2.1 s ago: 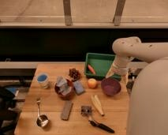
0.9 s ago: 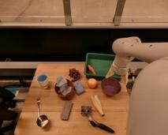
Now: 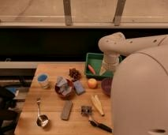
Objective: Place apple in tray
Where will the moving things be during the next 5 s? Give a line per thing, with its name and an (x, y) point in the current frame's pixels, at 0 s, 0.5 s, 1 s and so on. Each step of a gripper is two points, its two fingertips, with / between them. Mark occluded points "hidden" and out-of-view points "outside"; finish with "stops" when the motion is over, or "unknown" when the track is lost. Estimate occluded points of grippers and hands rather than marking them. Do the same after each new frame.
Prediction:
robot's right gripper: (103, 74)/(121, 78) (98, 75)/(114, 78) (94, 75)/(110, 78) (87, 75)/(103, 78) (86, 76)/(101, 79) (81, 80)/(96, 82) (82, 80)/(97, 82) (83, 79)/(98, 80) (86, 80)/(101, 82) (87, 81)/(99, 84) (92, 83)/(94, 84)

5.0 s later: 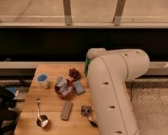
orange-red apple: hidden hidden (91, 82) (90, 82) (90, 81) (90, 74) (92, 66) (97, 61) (97, 61) (99, 61) (102, 62)
robot's right gripper: (92, 83)/(94, 84) (93, 84)/(94, 84) (92, 83)/(93, 83) (91, 82)/(92, 82) (91, 82)/(92, 82) (91, 75)/(91, 75) (93, 66)/(94, 66) (98, 62)/(98, 62) (98, 62)/(99, 62) (100, 62)/(100, 63) (102, 63)/(104, 64)

